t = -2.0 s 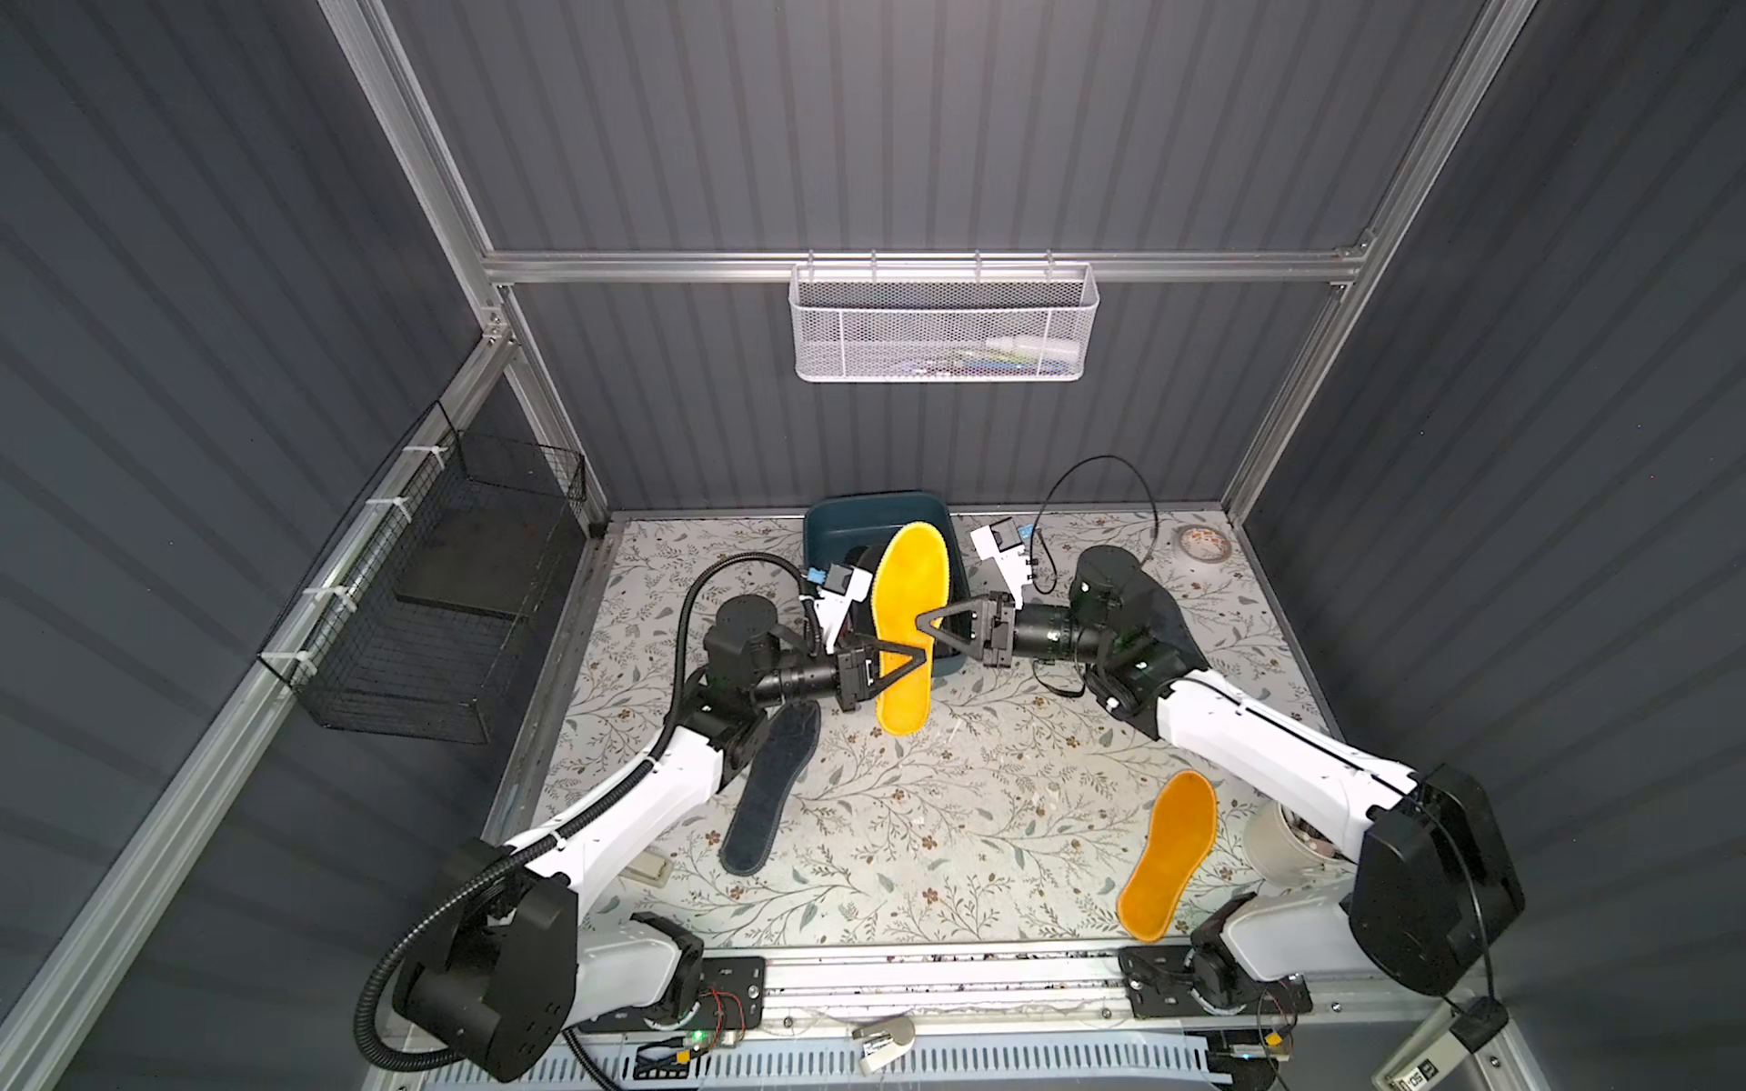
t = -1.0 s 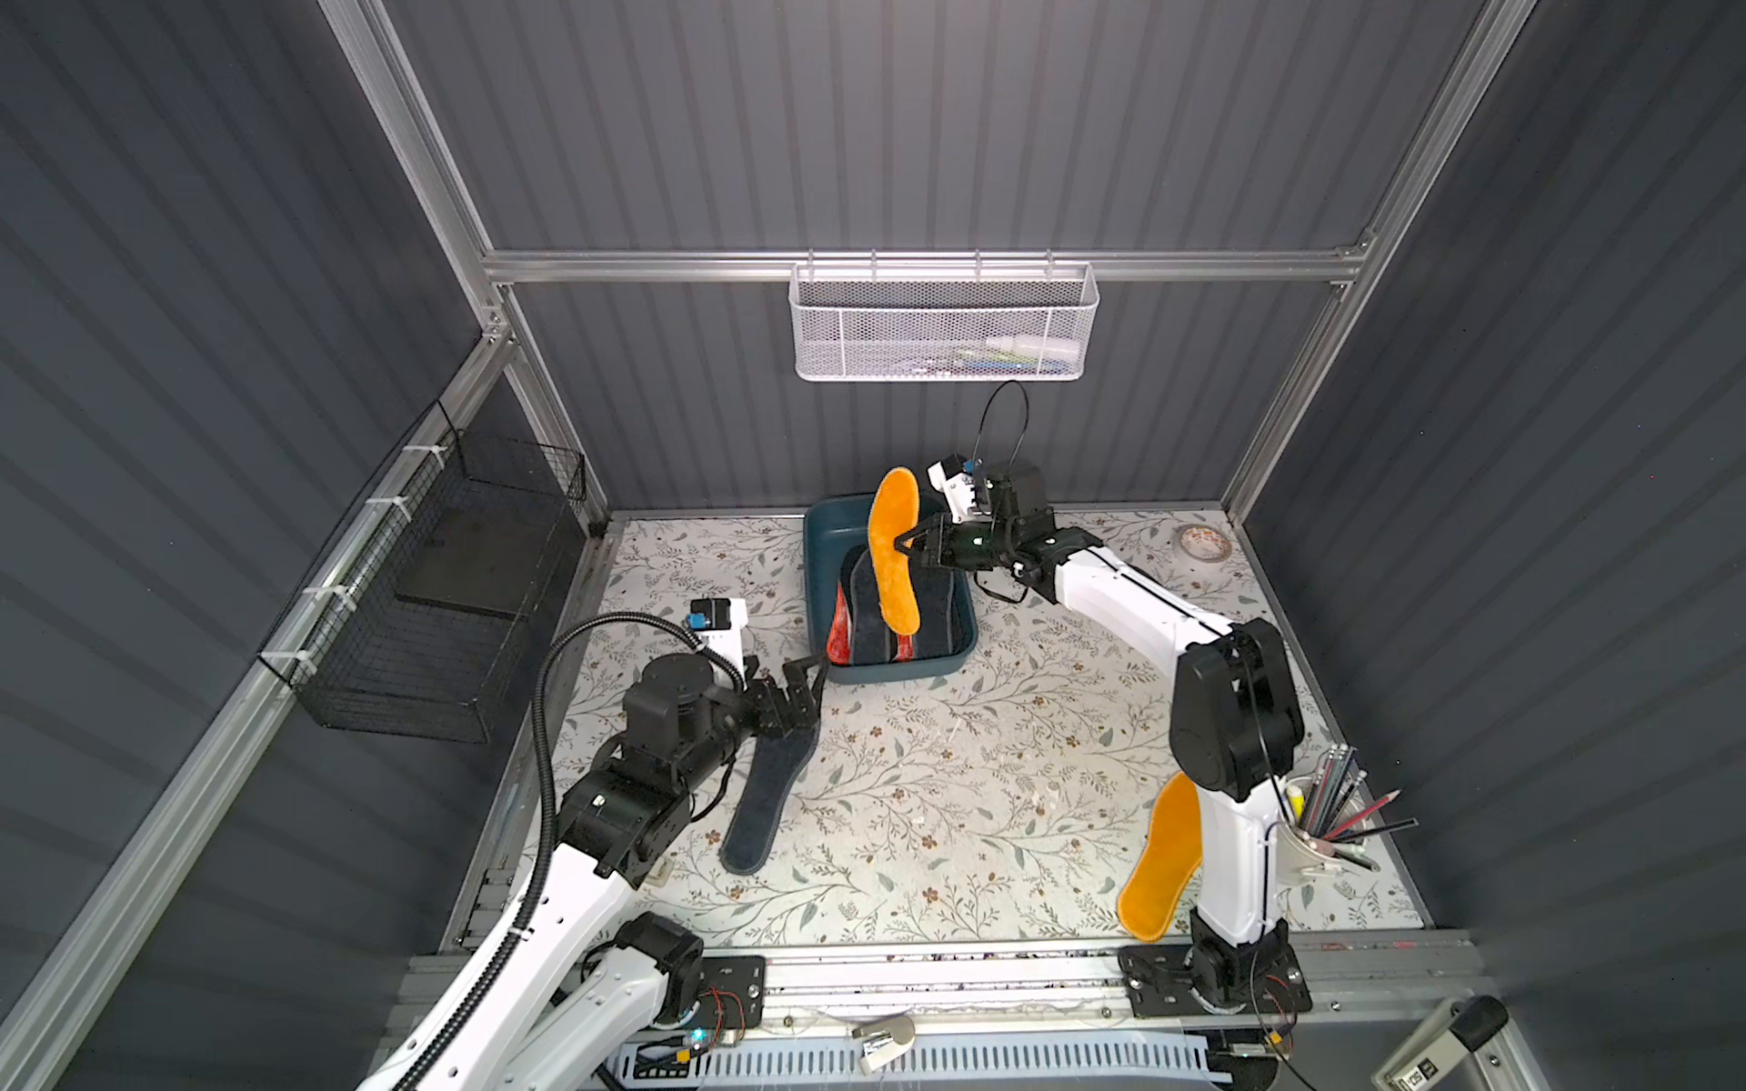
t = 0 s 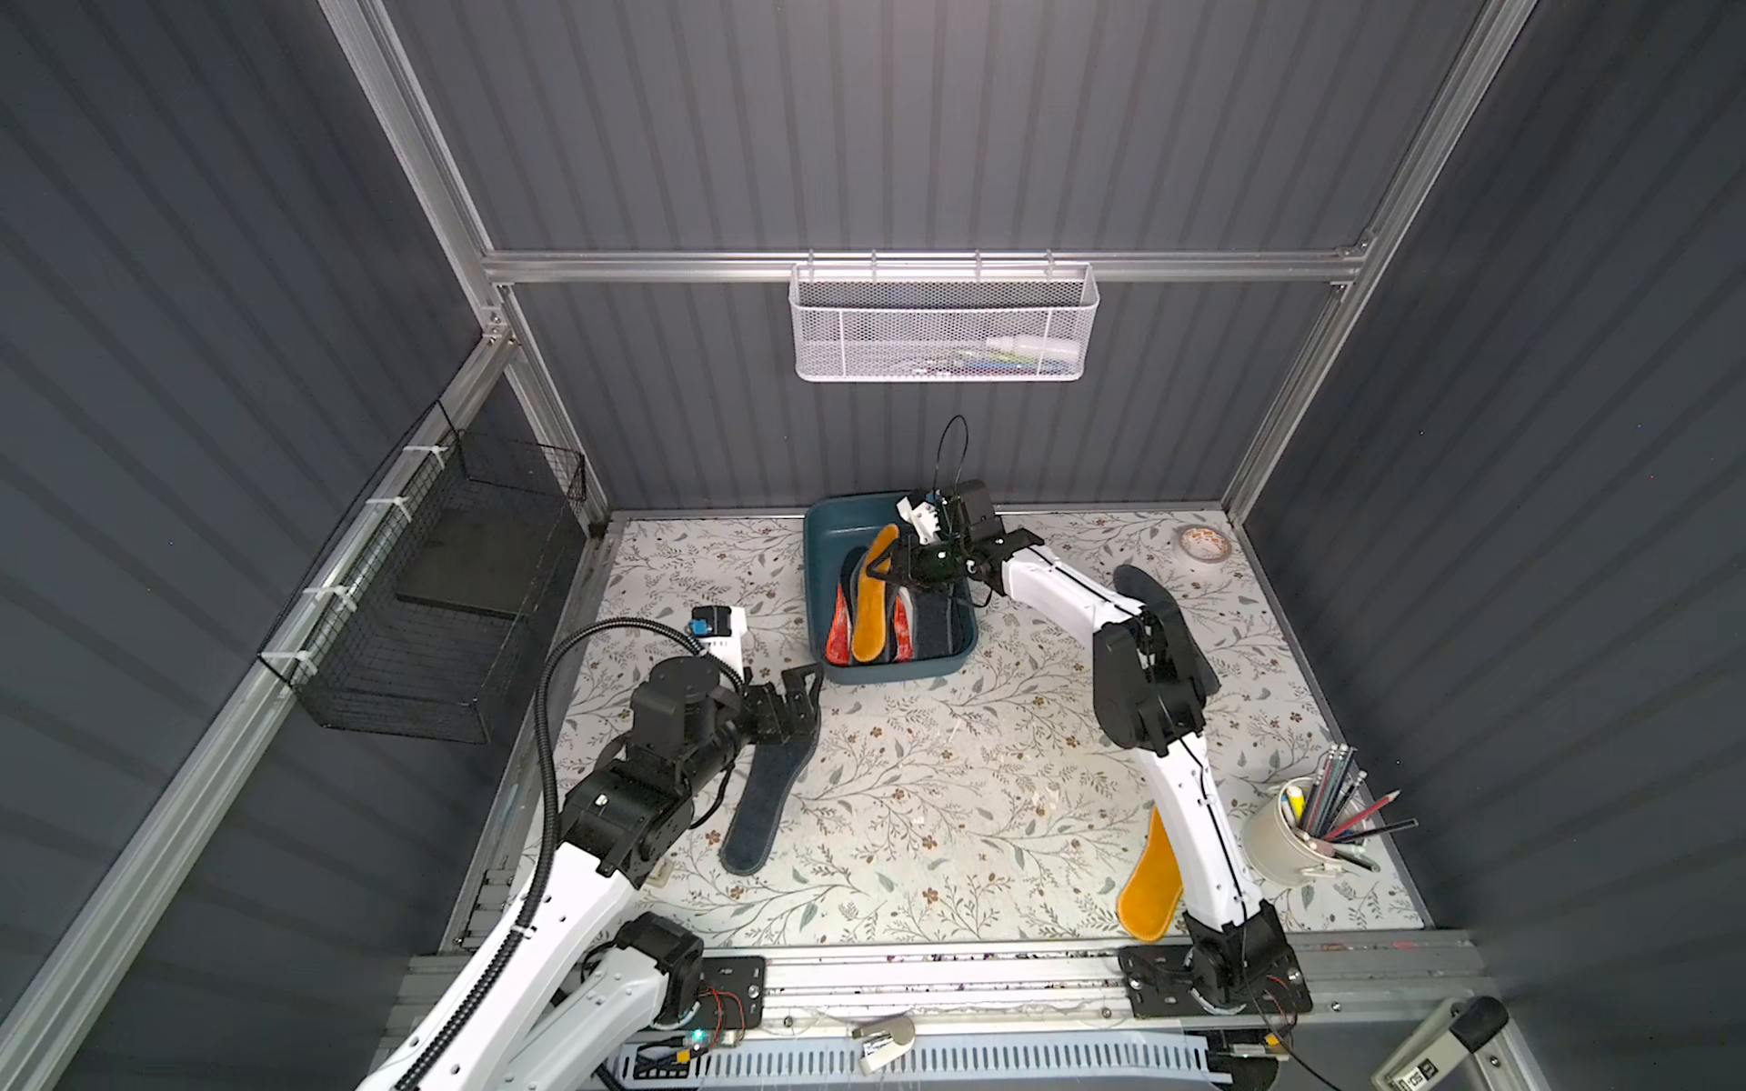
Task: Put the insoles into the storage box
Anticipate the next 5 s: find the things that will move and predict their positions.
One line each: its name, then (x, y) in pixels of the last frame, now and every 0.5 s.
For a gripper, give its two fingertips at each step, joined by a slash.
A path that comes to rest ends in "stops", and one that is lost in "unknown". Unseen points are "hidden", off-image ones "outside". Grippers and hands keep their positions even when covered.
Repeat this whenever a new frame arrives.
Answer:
yellow insole: (1170, 851) (1170, 851) (1170, 851) (1170, 851) (1144, 836) (1091, 807) (1091, 807) (1086, 803) (1058, 783) (1063, 741) (1024, 678)
robot's left gripper: (753, 672)/(821, 670) (752, 671)/(821, 669) (762, 659)/(830, 658) (769, 653)/(835, 653) (770, 654)/(836, 654) (773, 656)/(839, 655) (781, 656)/(845, 656) (784, 654)/(847, 654) (784, 654)/(847, 654) (793, 659)/(855, 656) (859, 657)/(903, 651)
robot's right gripper: (867, 568)/(881, 572) (897, 546)/(944, 549) (1027, 683)/(1088, 697) (1111, 763)/(1169, 808) (1105, 766)/(1154, 817) (1022, 718)/(1069, 755) (1084, 771)/(1121, 798) (1083, 789)/(1109, 808) (1077, 786)/(1077, 786) (1089, 733)/(1089, 733) (1049, 676)/(1049, 676)

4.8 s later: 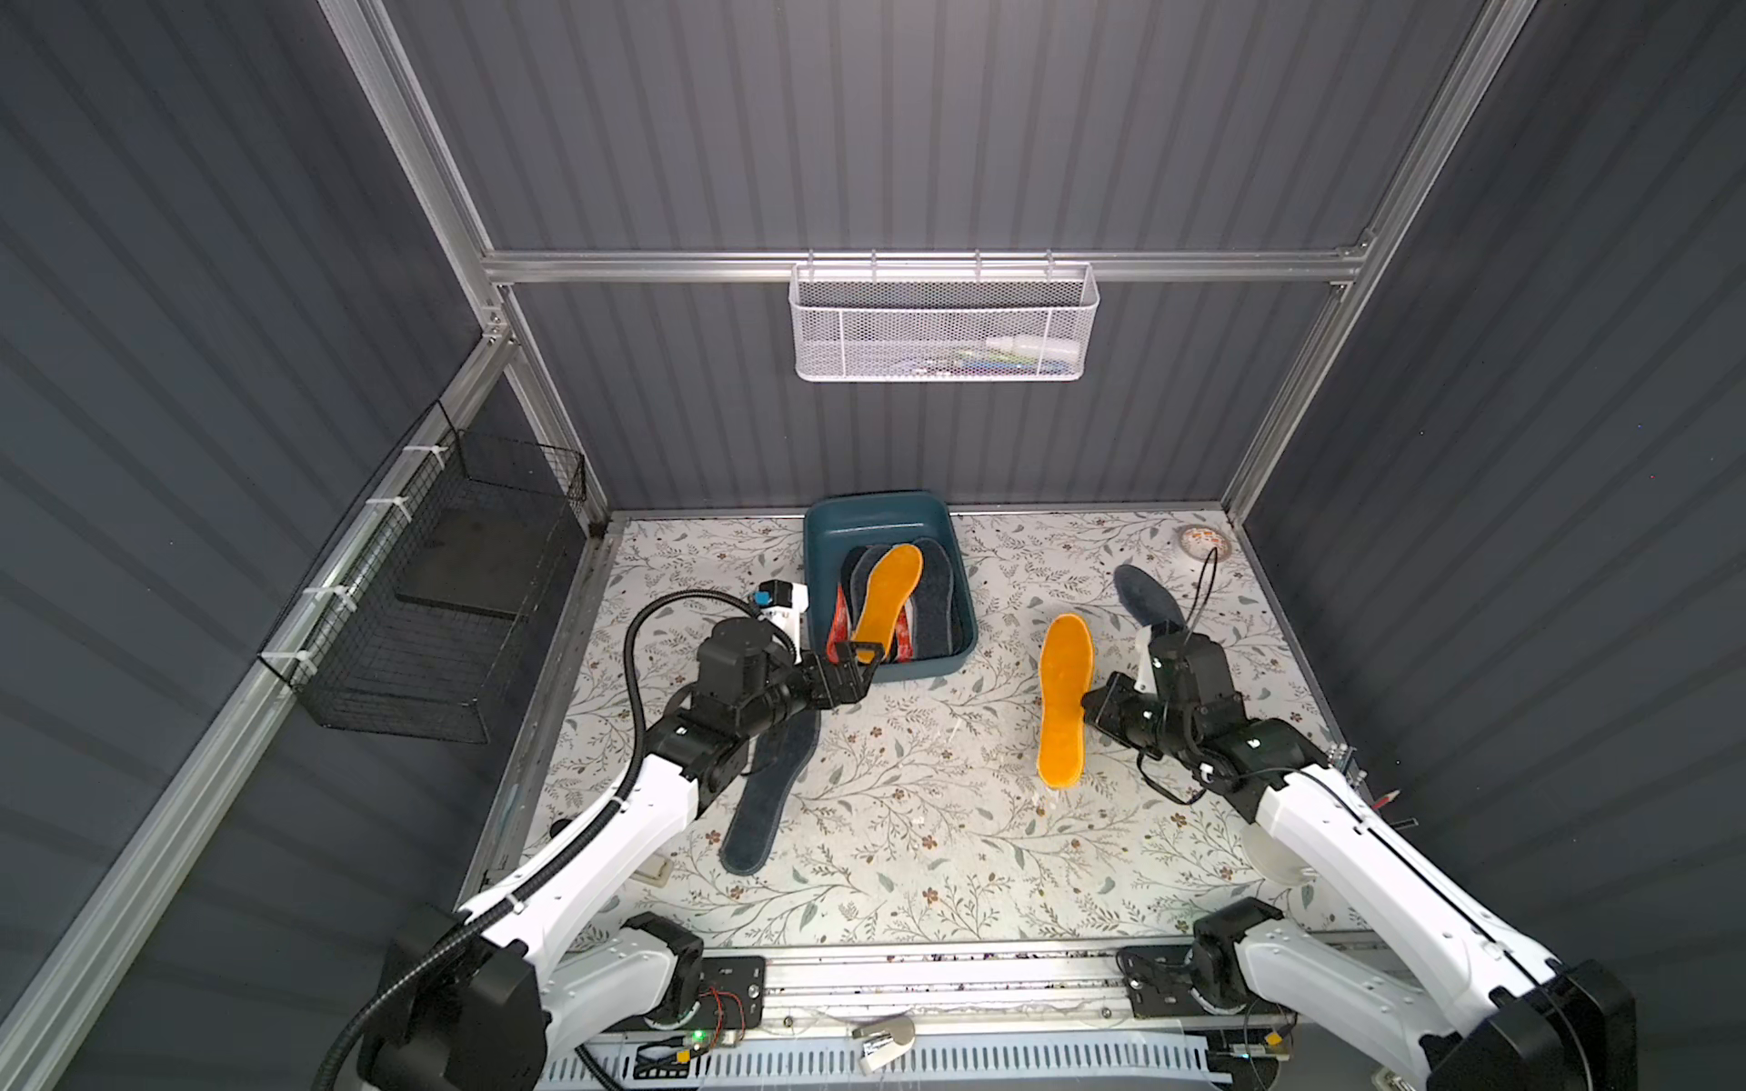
yellow insole: (1064, 698) (963, 646) (906, 652) (904, 661) (912, 667) (916, 668) (934, 639) (958, 595) (954, 566) (938, 576) (922, 584)
robot's left gripper: (828, 656)/(882, 650) (885, 662)/(918, 654) (892, 654)/(918, 647) (905, 644)/(906, 644) (916, 647)/(917, 647) (921, 651)/(921, 651) (907, 654)/(929, 653) (786, 654)/(847, 646) (746, 688)/(813, 674) stops
robot's right gripper: (1083, 698)/(1083, 698) (988, 650)/(988, 650) (934, 654)/(934, 654) (928, 674)/(935, 677) (967, 650)/(978, 651) (932, 655)/(937, 657) (937, 642)/(937, 642) (978, 569)/(978, 569) (962, 544)/(962, 544) (945, 558)/(945, 558) (928, 567)/(929, 567)

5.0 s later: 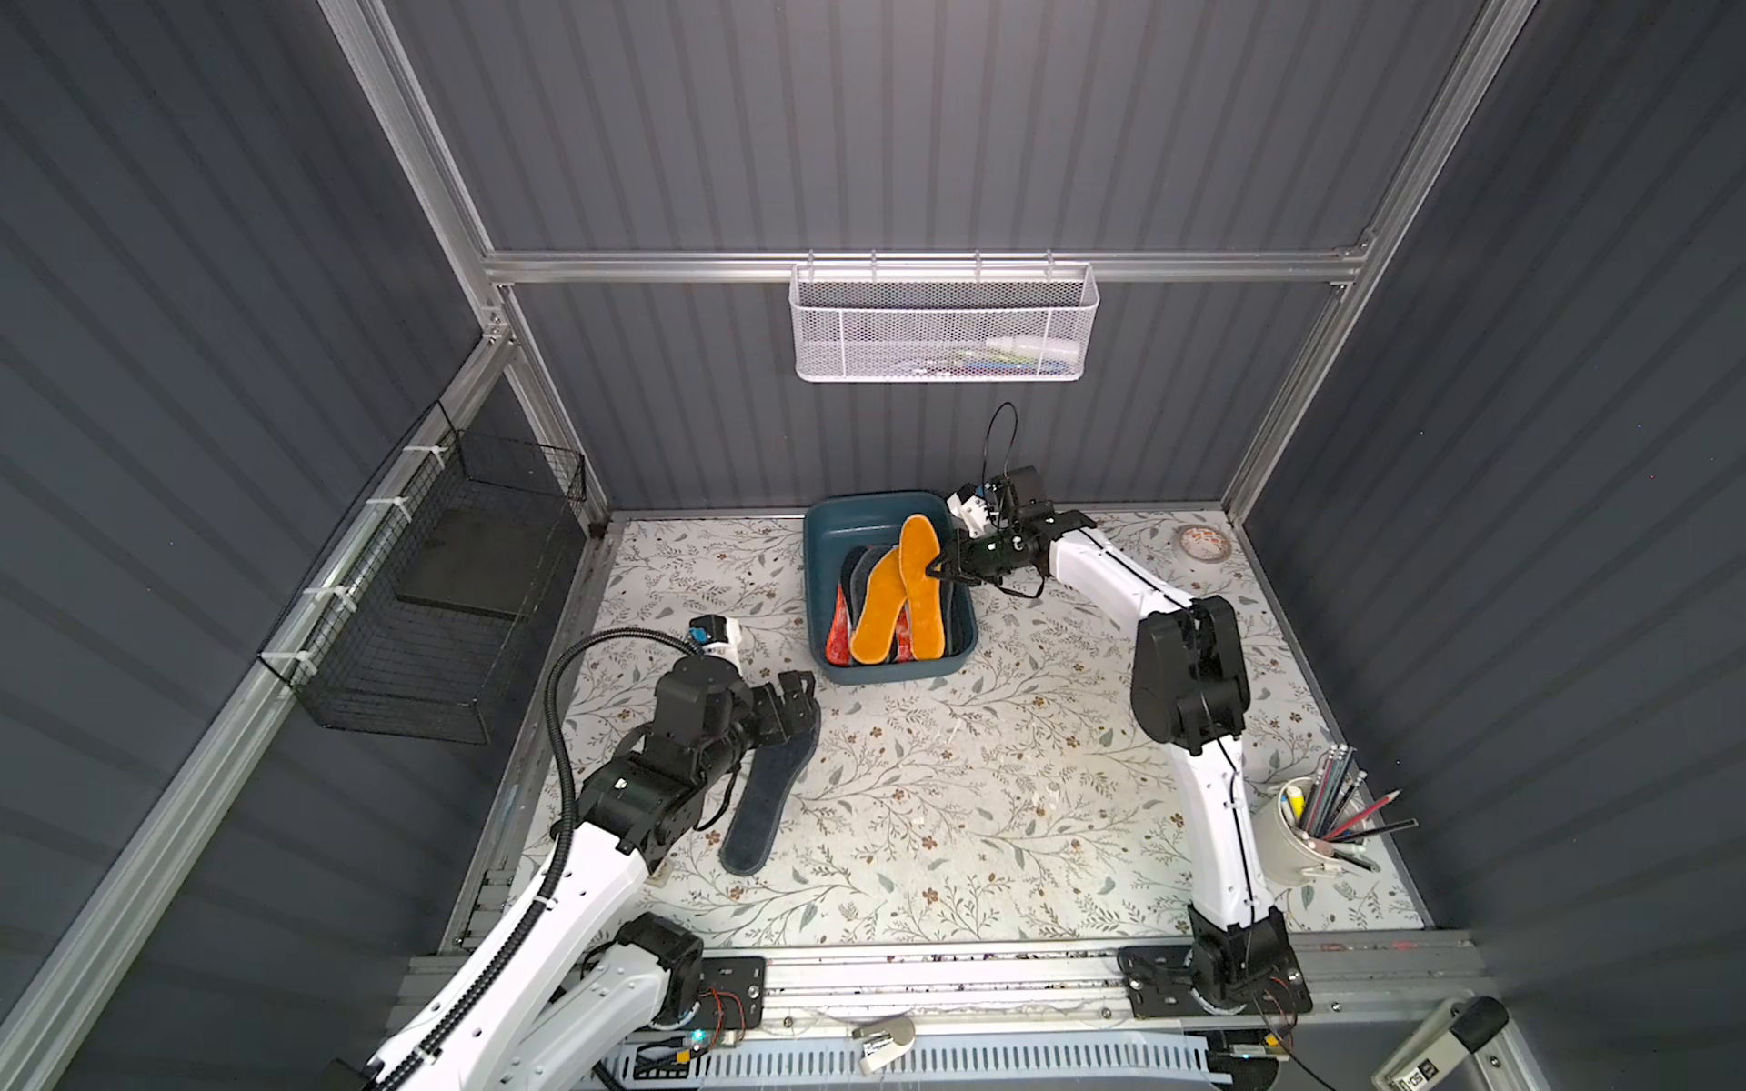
robot's left gripper: (743, 692)/(811, 678) (741, 692)/(809, 678) (726, 705)/(796, 687) (723, 724)/(793, 703) (738, 772)/(805, 749) (751, 804)/(813, 775) (787, 803)/(841, 770) (789, 756)/(847, 738) (759, 770)/(808, 762) (767, 772)/(805, 766) (785, 768)/(796, 766)
robot's right gripper: (928, 567)/(929, 567) (933, 573)/(934, 573) (927, 559)/(956, 563) (962, 520)/(1012, 523) (1002, 590)/(1052, 597) (1005, 592)/(1055, 601) (1006, 593)/(1056, 601) (1006, 593)/(1057, 601) (1017, 591)/(1068, 599) (1020, 597)/(1072, 606) (1028, 599)/(1080, 608)

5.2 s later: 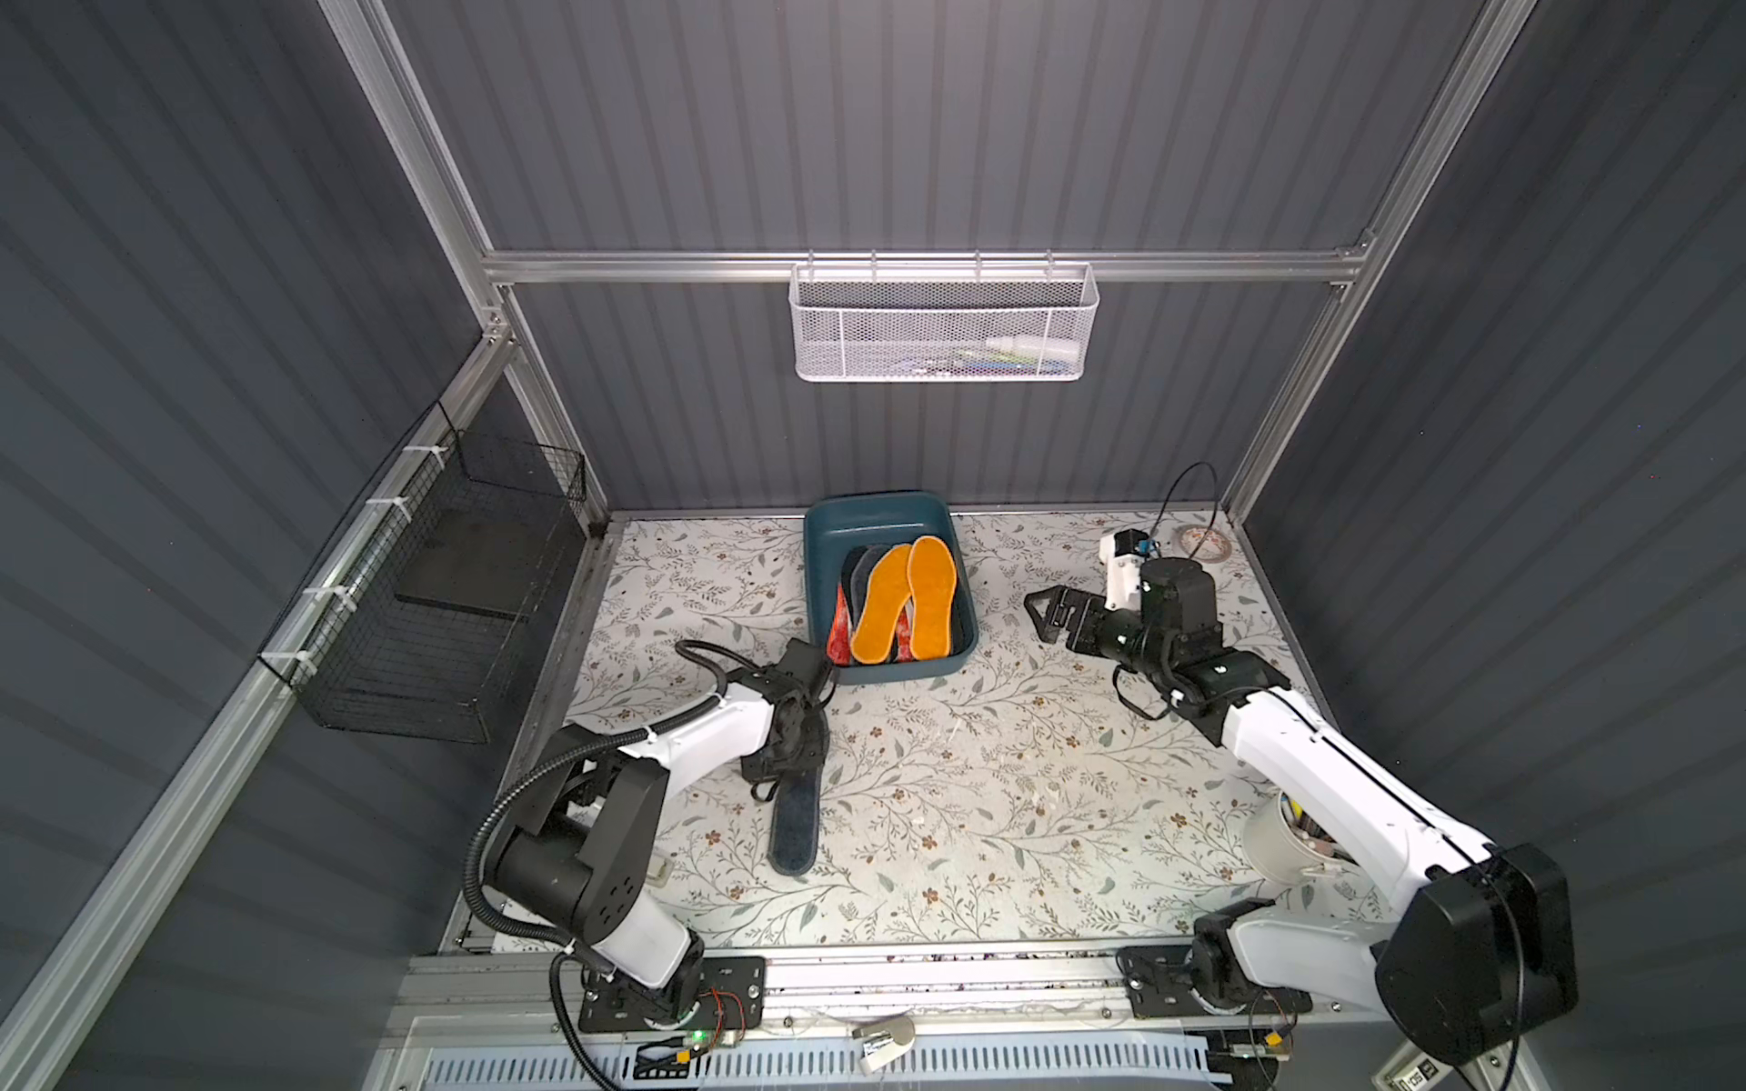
dark gray insole: (797, 780) (802, 752) (838, 702) (874, 676) (876, 674) (879, 674) (881, 660) (879, 612) (874, 577) stops
robot's left gripper: (788, 768)/(791, 767) (788, 738)/(791, 738) (827, 694)/(830, 694) (862, 667)/(865, 666) (865, 667)/(867, 666) (868, 667)/(871, 667) (863, 668)/(877, 665) (794, 657)/(851, 649) (766, 685)/(828, 673) stops
robot's right gripper: (1028, 599)/(1080, 609) (1026, 601)/(1076, 611) (1007, 608)/(1048, 612) (970, 645)/(996, 637) (907, 674)/(924, 668) (891, 665)/(900, 663) (887, 660)/(887, 659) (891, 592)/(891, 592) (883, 557)/(883, 557) stops

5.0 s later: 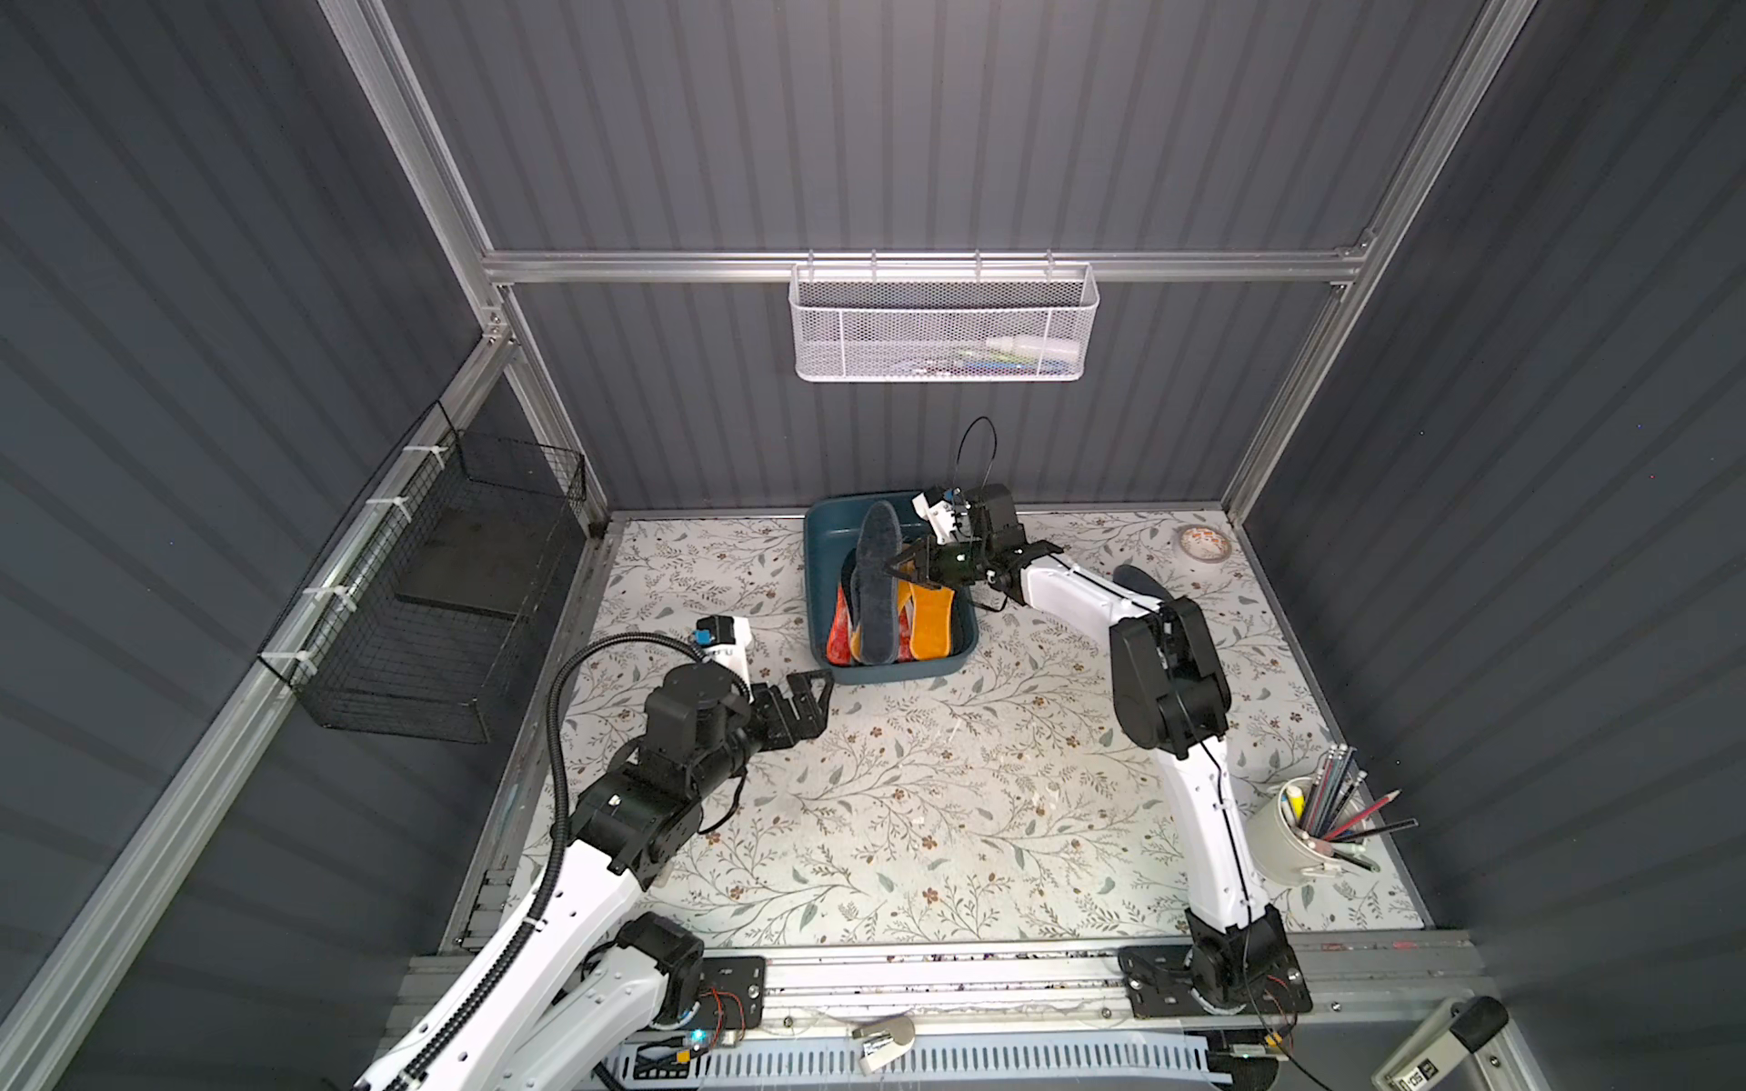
dark gray insole: (1165, 627) (1165, 627) (1165, 627) (1165, 627) (1165, 627) (1164, 630) (1163, 633) (1156, 643) (1141, 662) (1129, 676) (1129, 676)
robot's right gripper: (886, 566)/(886, 566) (883, 572)/(890, 574) (900, 527)/(942, 524) (1044, 615)/(1097, 629) (1135, 649)/(1189, 684) (1164, 628)/(1213, 670) (1141, 622)/(1184, 664) (1105, 647)/(1145, 688) (1084, 672)/(1131, 712) (1131, 664)/(1163, 687) (1133, 678)/(1161, 696)

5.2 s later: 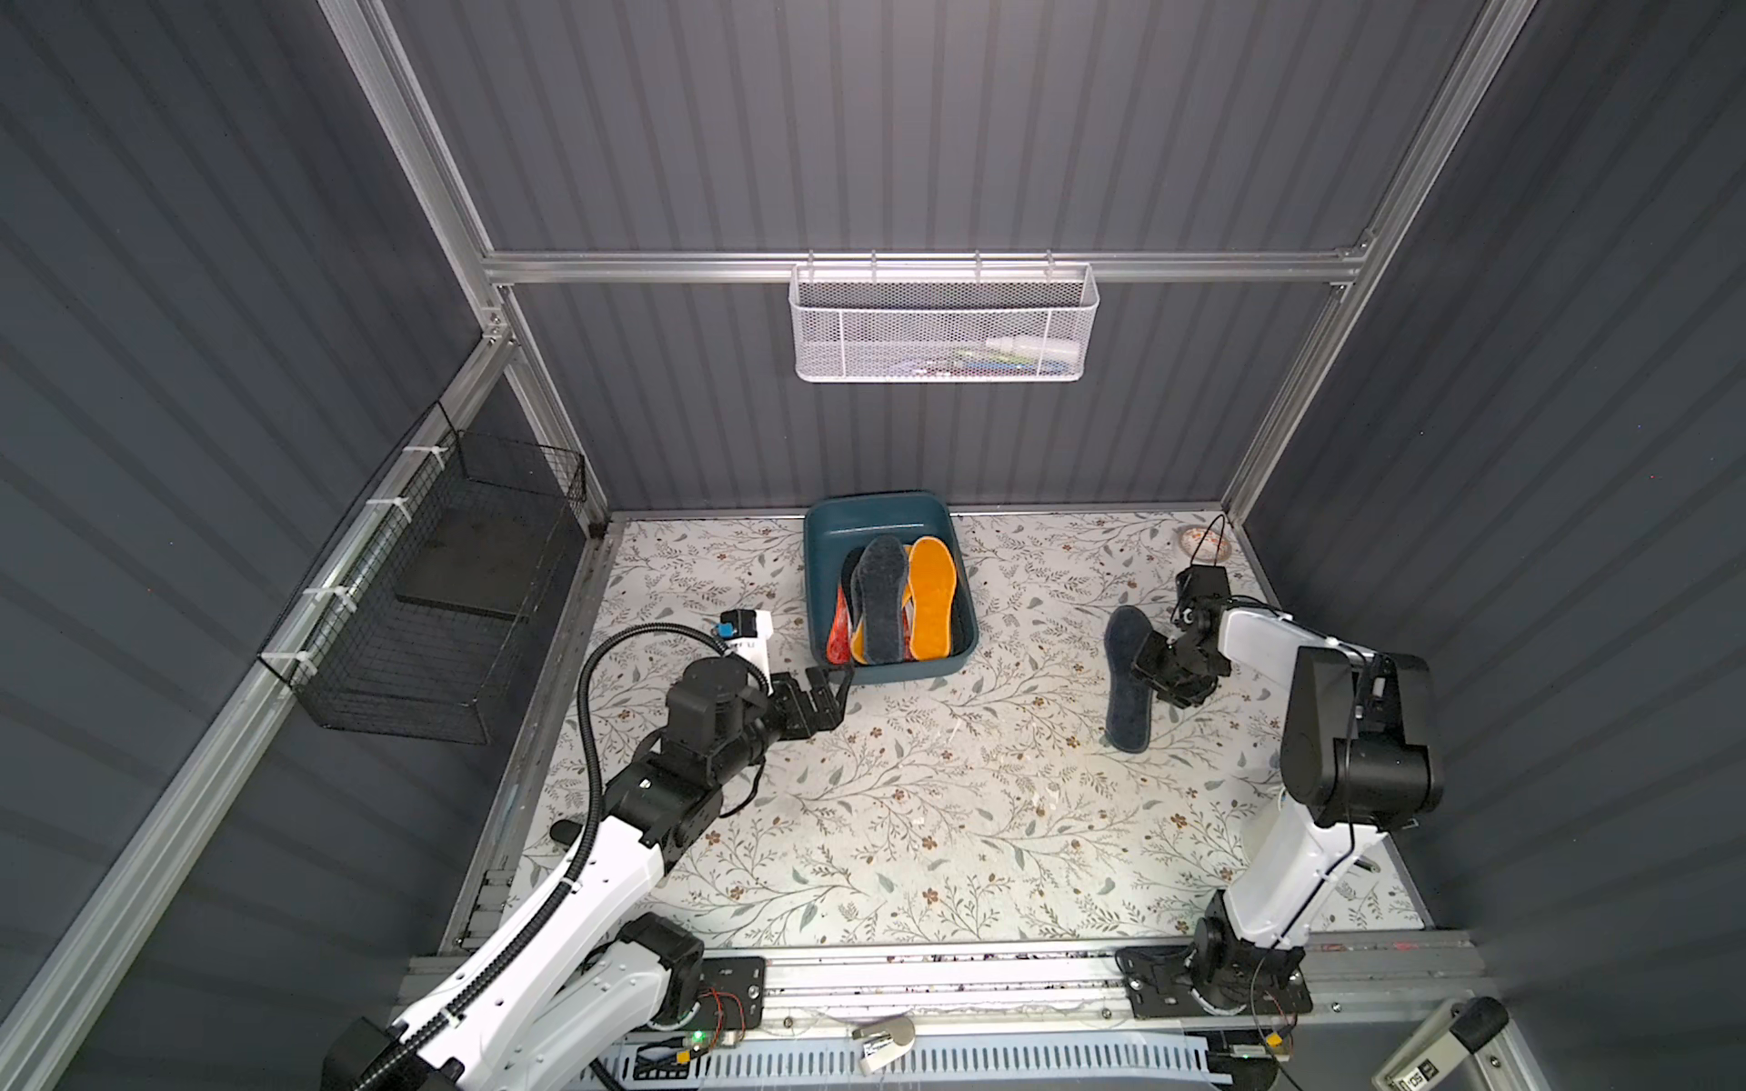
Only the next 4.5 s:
dark gray insole: (1129, 676) (1121, 674) (1084, 652) (1046, 631) (970, 624) (912, 646) (905, 650) (913, 640) (923, 628) (938, 597)
robot's left gripper: (792, 676)/(851, 669) (794, 677)/(853, 669) (805, 680)/(863, 671) (862, 664)/(903, 653) (890, 654)/(920, 645) (894, 653)/(917, 646) (904, 641)/(905, 640) (918, 646)/(919, 646) (919, 646)/(920, 646) (863, 645)/(906, 643)
robot's right gripper: (1133, 675)/(1156, 690) (1139, 683)/(1139, 683) (1143, 658)/(1143, 658) (1086, 633)/(1086, 633) (992, 627)/(992, 627) (932, 654)/(933, 654) (931, 660)/(947, 661) (954, 632)/(968, 632) (937, 634)/(937, 634) (959, 582)/(959, 583)

